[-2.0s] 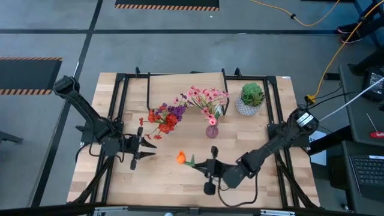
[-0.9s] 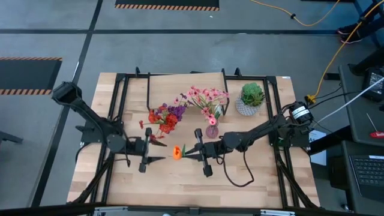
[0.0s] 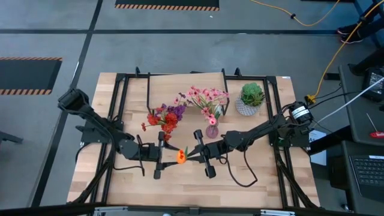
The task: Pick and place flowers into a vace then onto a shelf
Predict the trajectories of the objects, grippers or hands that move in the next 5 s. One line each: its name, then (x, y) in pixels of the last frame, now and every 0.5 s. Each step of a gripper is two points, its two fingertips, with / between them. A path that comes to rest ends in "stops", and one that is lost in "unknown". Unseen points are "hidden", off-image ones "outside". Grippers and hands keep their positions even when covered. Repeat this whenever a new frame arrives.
orange tulip: (183, 156) (179, 157) (176, 158) (176, 158) (175, 158) (169, 159) (158, 154) (140, 143) (130, 127) (127, 112) (128, 107)
robot's left gripper: (182, 151)/(181, 162) (183, 151)/(182, 162) (182, 154)/(181, 164) (182, 157)/(181, 164) (181, 159)/(181, 162) (180, 160)/(180, 161) (164, 152)/(164, 153) (145, 142)/(146, 142) (137, 128)/(137, 128) (133, 115)/(133, 115) (136, 111)/(136, 111)
robot's right gripper: (184, 159)/(184, 159) (179, 160)/(179, 160) (178, 160)/(178, 160) (178, 160)/(178, 160) (178, 160)/(178, 160) (178, 161)/(177, 159) (181, 165)/(179, 160) (183, 167)/(183, 167) stops

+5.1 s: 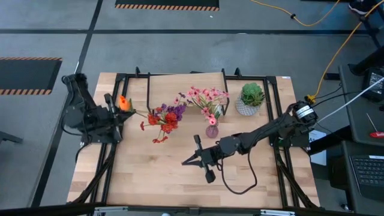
orange tulip: (128, 107) (122, 104) (126, 106) (136, 108) (148, 110) (157, 111) (165, 112) (169, 114) (166, 115) stops
robot's left gripper: (136, 111)/(136, 111) (135, 109)/(135, 110) (140, 113)/(140, 113) (149, 114)/(149, 114) (156, 116)/(156, 116) (162, 116)/(162, 117) (167, 118)/(167, 118) (171, 120)/(171, 121) (168, 117)/(168, 121) (161, 112)/(161, 119) (149, 115)/(148, 120)
robot's right gripper: (182, 165)/(182, 165) (182, 162)/(182, 162) (181, 162)/(181, 162) (180, 156)/(180, 156) (180, 155)/(180, 155) (180, 156)/(180, 156) (180, 155)/(180, 155) (180, 155)/(180, 155) (180, 155)/(180, 155) (181, 155)/(181, 155) (185, 151)/(185, 151)

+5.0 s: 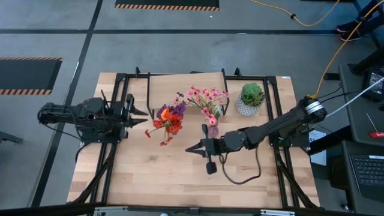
robot's left gripper: (149, 115)/(148, 120) (145, 122)/(145, 122) (146, 128)/(146, 128) (154, 136)/(154, 136) stops
robot's right gripper: (185, 151)/(185, 151) (198, 145)/(198, 145) (213, 145)/(213, 144) (223, 140)/(223, 140) (225, 135)/(225, 135) (223, 138)/(223, 135) (219, 136)/(223, 128) (214, 132)/(218, 124) (210, 130)/(214, 122) (209, 128)/(212, 122) (210, 127)/(211, 124)

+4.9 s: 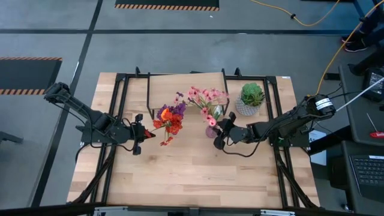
pink vase with pink flowers: (209, 112) (214, 108) (219, 101) (219, 94) (213, 88) (217, 77) (218, 73) (216, 64) (207, 60) (206, 56) (207, 55)
robot's right gripper: (210, 127)/(211, 124) (212, 124)/(214, 121) (219, 120)/(220, 116) (221, 108)/(223, 104) (214, 108)/(216, 104) (216, 95)/(218, 92) (216, 90)/(218, 86) (215, 85)/(217, 81) (210, 79)/(212, 75) stops

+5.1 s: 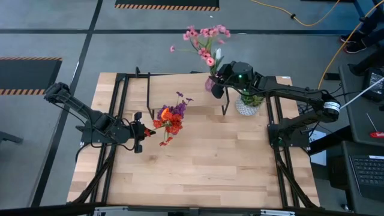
robot's left gripper: (156, 133)/(156, 133) (156, 133)/(156, 133) (156, 133)/(156, 133) (156, 134)/(156, 134) (156, 132)/(156, 135) (156, 124)/(157, 134) (155, 123)/(157, 133) (157, 123)/(159, 133) (161, 121)/(163, 131) (166, 121)/(168, 130) (170, 121)/(172, 131)
robot's right gripper: (210, 76)/(212, 73) (209, 78)/(213, 73) (210, 79)/(214, 74) (217, 81)/(221, 76) (218, 93)/(219, 91) (217, 108)/(217, 108) (218, 118)/(218, 118) stops

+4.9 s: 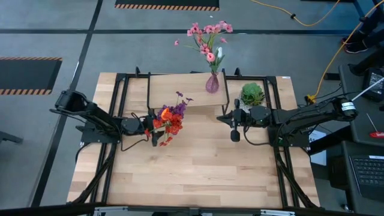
orange tulip: (166, 116) (166, 117) (166, 118) (164, 117) (166, 117) (155, 108) (149, 90) (156, 74) (168, 63) stops
vase with red and purple flowers: (170, 121) (170, 123) (170, 123) (169, 124) (169, 125) (161, 113) (156, 95) (161, 80) (171, 69) stops
robot's left gripper: (169, 121)/(171, 130) (175, 122)/(176, 132) (175, 122)/(177, 131) (176, 126)/(177, 133) (175, 128)/(175, 135) (166, 117)/(167, 125) (162, 94)/(165, 101) (169, 84)/(171, 90) (173, 76)/(175, 82) stops

